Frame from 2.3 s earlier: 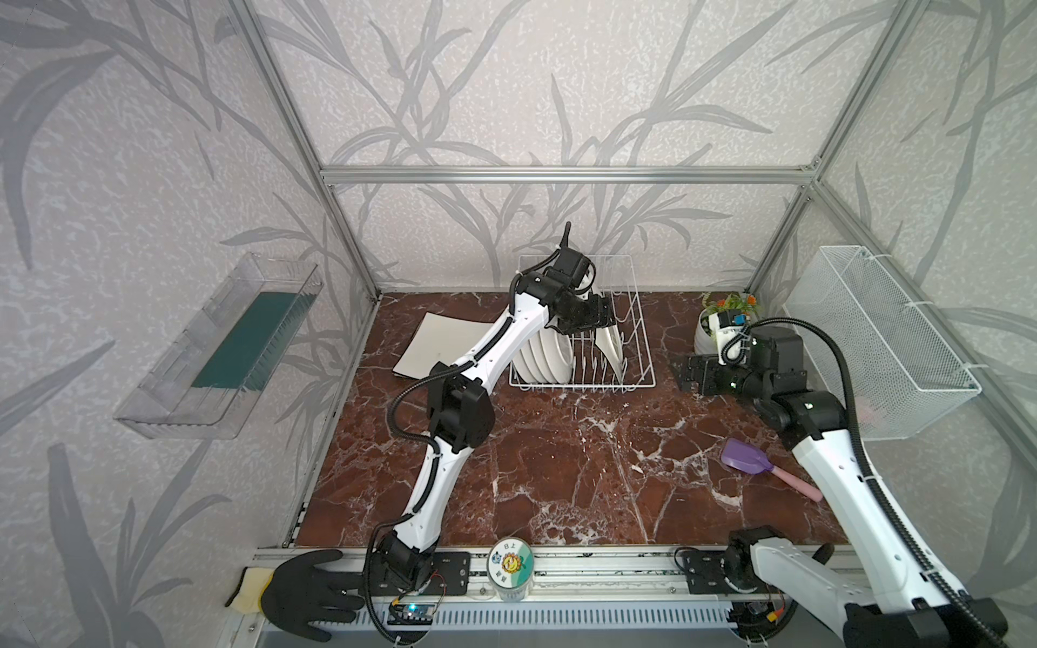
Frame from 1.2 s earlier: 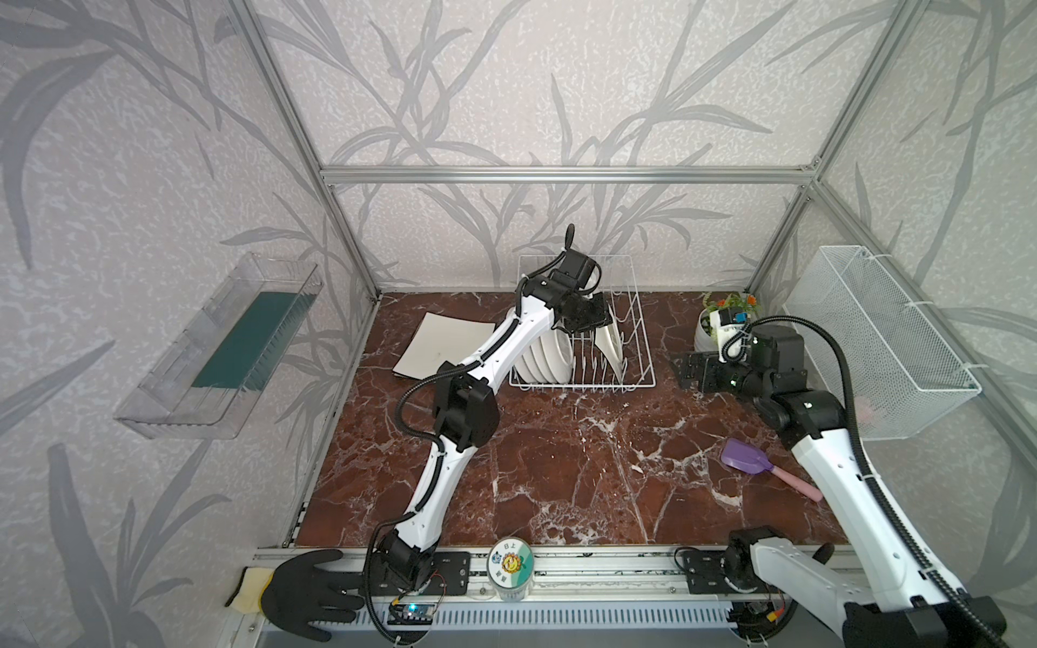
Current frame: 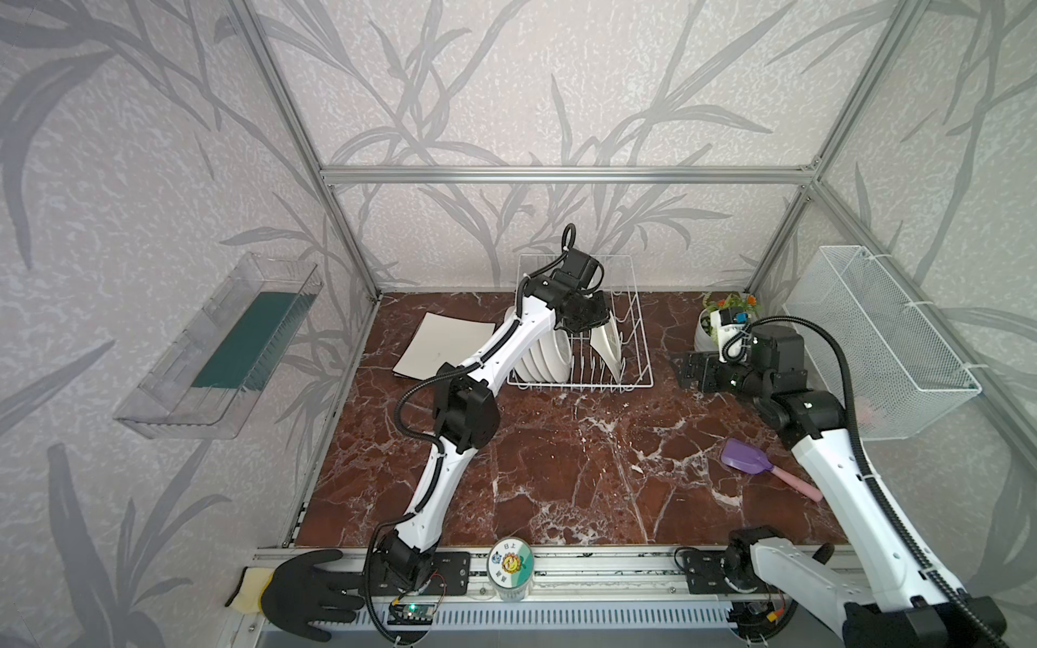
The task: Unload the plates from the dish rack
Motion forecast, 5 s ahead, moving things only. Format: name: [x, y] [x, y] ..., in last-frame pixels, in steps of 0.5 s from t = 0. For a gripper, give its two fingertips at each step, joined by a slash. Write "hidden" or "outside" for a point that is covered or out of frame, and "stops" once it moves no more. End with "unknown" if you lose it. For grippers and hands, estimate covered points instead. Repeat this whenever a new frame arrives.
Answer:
square white plate with dark rim: [606, 342] [603, 342] [601, 343] [601, 341] [601, 334] [598, 305] [595, 275] [595, 278] [597, 295] [598, 302] [598, 307]
robot's left gripper: [602, 320]/[606, 319] [601, 320]/[605, 319] [601, 322]/[605, 321] [601, 319]/[605, 318] [601, 311]/[605, 310] [601, 288]/[605, 287] [601, 281]/[605, 282] [590, 296]/[594, 299] [590, 310]/[591, 314] [586, 319]/[587, 324] [588, 322]/[588, 327]
robot's right gripper: [670, 358]/[709, 357] [669, 358]/[708, 357] [668, 357]/[706, 357] [668, 357]/[706, 357] [668, 356]/[706, 357] [666, 353]/[703, 357] [664, 343]/[699, 354] [682, 310]/[704, 334] [675, 293]/[684, 324] [657, 280]/[665, 312] [628, 293]/[638, 323]

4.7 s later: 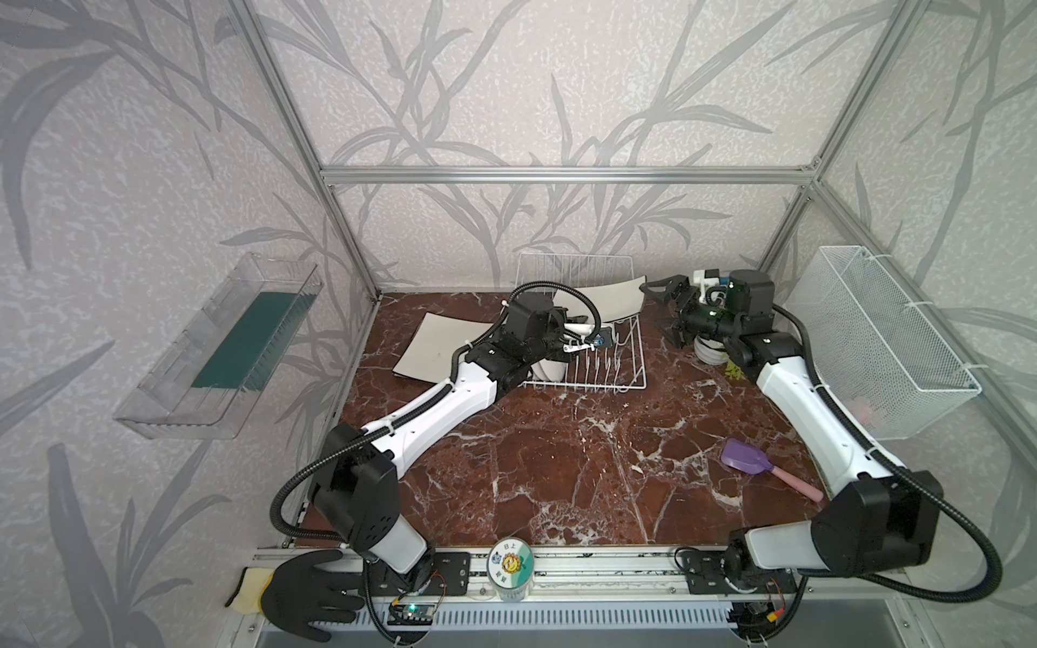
robot's left gripper: [587, 319]/[587, 324] [587, 324]/[588, 328] [586, 328]/[586, 332] [584, 324]/[584, 328] [583, 322]/[583, 329] [583, 295]/[587, 335] [558, 300]/[571, 343] [496, 276]/[531, 306] [531, 295]/[554, 303] [556, 302]/[573, 305] [570, 302]/[579, 305]
robot's right gripper: [642, 286]/[652, 319] [623, 293]/[632, 320] [617, 300]/[622, 317] [616, 306]/[619, 314] [616, 309]/[617, 315] [620, 307]/[621, 312] [633, 298]/[634, 303] [644, 290]/[646, 294] [638, 294]/[639, 296] [628, 295]/[630, 297] [627, 292]/[628, 294]

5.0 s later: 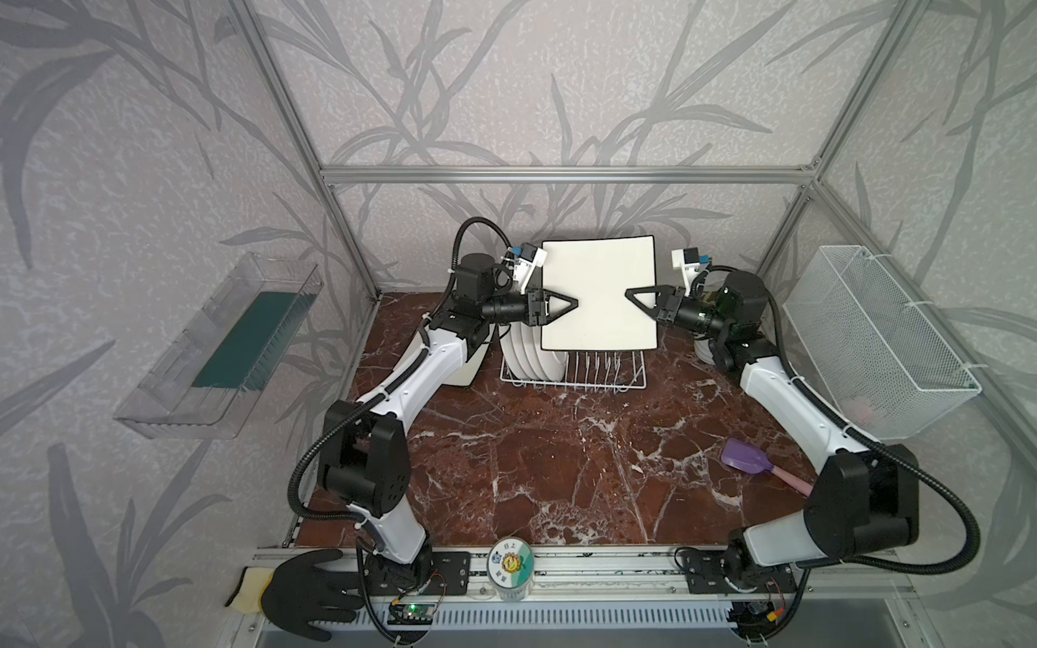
square white plate with dark rim: [599, 293] [598, 297] [593, 303] [586, 301] [559, 289] [516, 273] [462, 269] [426, 300] [421, 324] [424, 331] [426, 336]
robot's left gripper: [571, 302]/[578, 305] [571, 306]/[574, 307] [566, 305]/[567, 305] [559, 303]/[561, 302] [542, 294]/[544, 293] [495, 277]/[497, 275] [448, 285]/[450, 283] [418, 318]/[421, 315] [416, 342]/[418, 339] [419, 348]/[420, 345] [421, 352]/[422, 349]
robot's right gripper: [627, 292]/[627, 294] [625, 294]/[626, 296] [623, 296]/[625, 301] [623, 295]/[627, 303] [624, 297]/[635, 309] [636, 305]/[660, 312] [630, 317]/[657, 316] [600, 338]/[627, 324] [597, 341]/[625, 327] [590, 351]/[616, 335] [589, 351]/[616, 335]

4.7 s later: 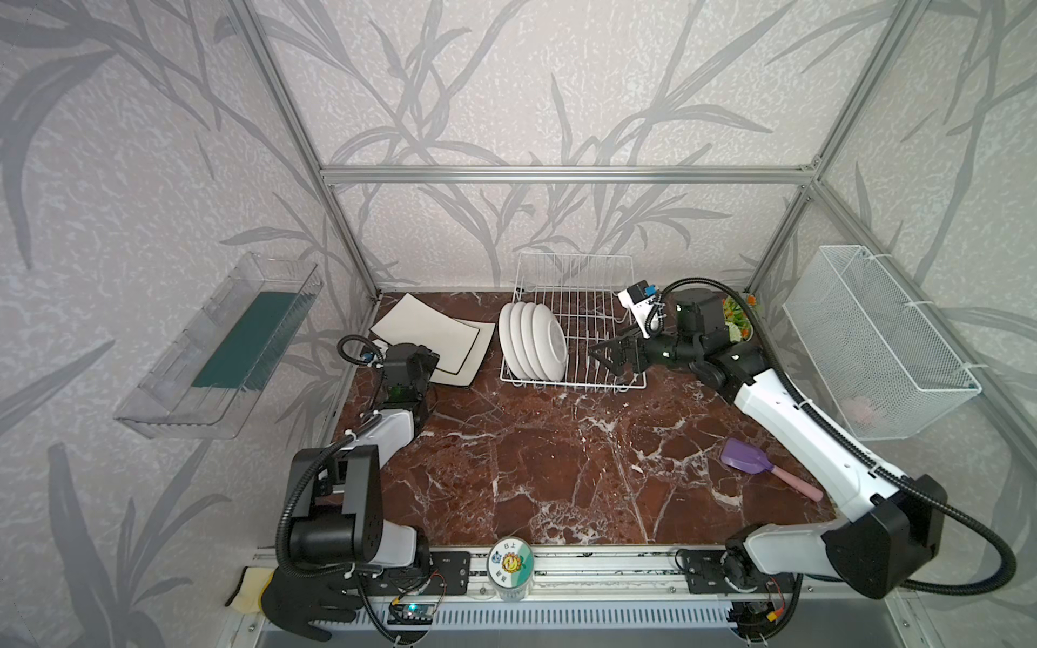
square white plate with dark rim: [425, 334] [428, 337] [430, 339] [433, 339] [437, 341] [440, 342] stops
robot's left gripper: [420, 351]/[421, 347] [422, 352]/[423, 349] [428, 356]/[428, 353] [432, 357]/[432, 354] [435, 356]/[435, 353] [436, 363]/[437, 356] [436, 369]/[437, 360] [436, 374]/[437, 359] [438, 379]/[440, 358] [437, 385]/[444, 356] [440, 378]/[450, 344]

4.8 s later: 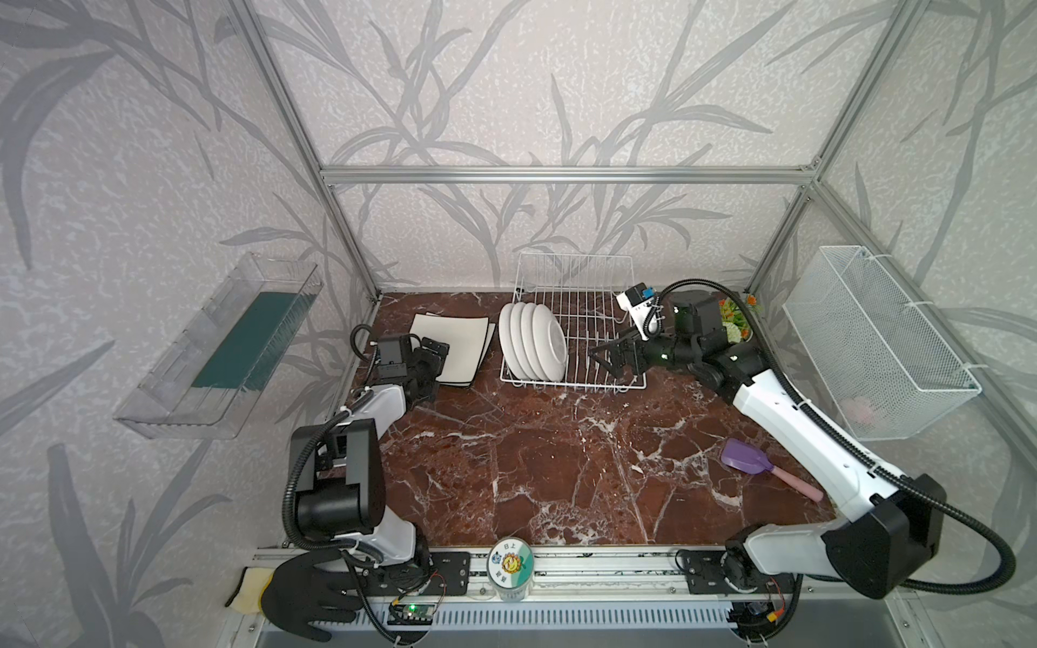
robot's left gripper: [437, 381]/[446, 347] [444, 375]/[454, 341] [438, 347]/[455, 315] [471, 318]/[496, 299] [478, 354]/[496, 340] [491, 329]/[503, 322] [502, 336]/[509, 331] [509, 338]/[513, 336] [517, 336]/[518, 335] stops

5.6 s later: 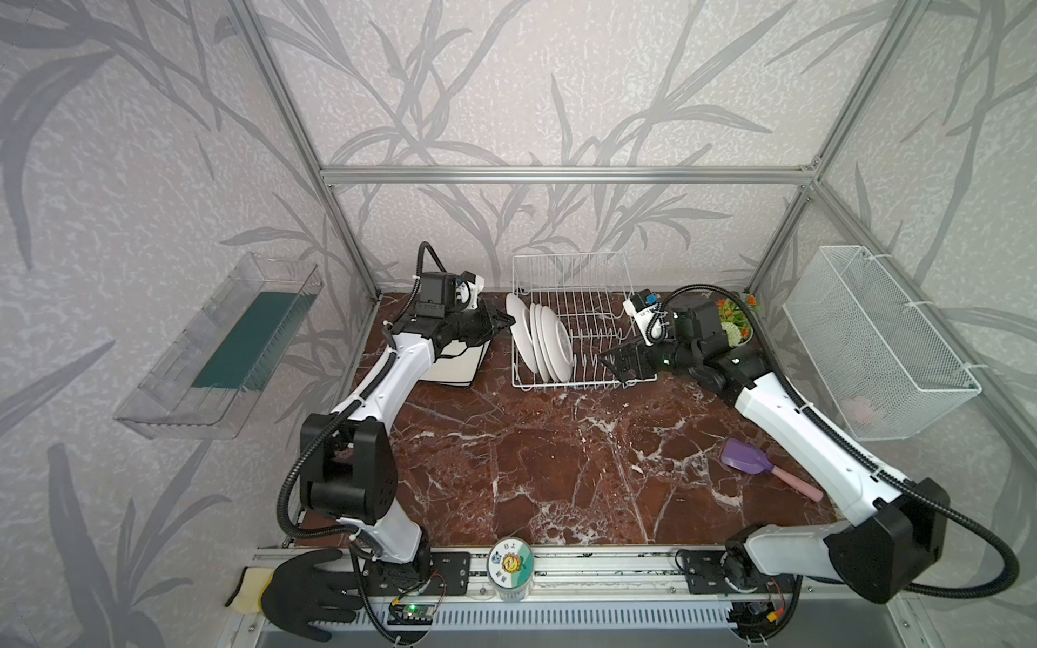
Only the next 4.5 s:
round white plate: [522, 332] [515, 324] [505, 315] [498, 301] [507, 290] [534, 280] [561, 287] [573, 298] [579, 306] [582, 309]
robot's left gripper: [512, 321]/[513, 320] [505, 314]/[505, 313] [497, 306]/[497, 305] [491, 288]/[491, 288] [503, 278]/[504, 278] [537, 278]/[538, 279] [568, 303]/[569, 304] [578, 324]/[578, 325] [579, 334]/[580, 334] [578, 340]/[578, 341]
robot's right gripper: [599, 357]/[632, 342] [599, 357]/[632, 342] [600, 357]/[632, 342] [600, 356]/[633, 341] [606, 343]/[639, 336] [624, 298]/[649, 314] [619, 276]/[639, 299] [609, 273]/[629, 298] [600, 296]/[614, 312] [600, 305]/[608, 315]

